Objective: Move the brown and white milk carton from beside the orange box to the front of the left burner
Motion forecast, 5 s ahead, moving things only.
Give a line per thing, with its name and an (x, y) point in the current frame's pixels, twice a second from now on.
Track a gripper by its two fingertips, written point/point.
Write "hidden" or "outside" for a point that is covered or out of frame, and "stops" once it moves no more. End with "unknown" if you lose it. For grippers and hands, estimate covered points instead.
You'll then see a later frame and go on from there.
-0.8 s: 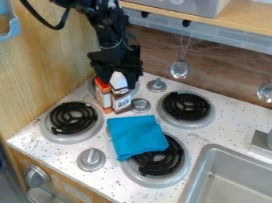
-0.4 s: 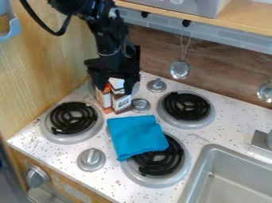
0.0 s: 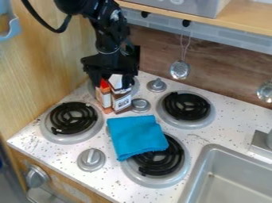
brown and white milk carton: (120, 93) (120, 93) (120, 93) (124, 90) (123, 89) (119, 90) (119, 88) (115, 92) (101, 100) (84, 110) (68, 122)
black robot gripper: (96, 86)/(125, 89) (104, 84)/(131, 85) (111, 82)/(137, 80) (117, 82)/(134, 81) (120, 77)/(131, 77) (115, 77)/(122, 76) (112, 73)/(118, 72) (106, 76)/(113, 75) (92, 82)/(99, 82) (74, 92)/(82, 92) (58, 106)/(66, 105)

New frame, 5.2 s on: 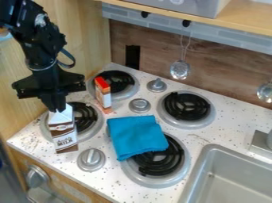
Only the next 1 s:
brown and white milk carton: (63, 128) (60, 136) (60, 136)
black robot gripper: (54, 112)/(61, 111) (51, 120)/(60, 120) (50, 122)/(60, 121)

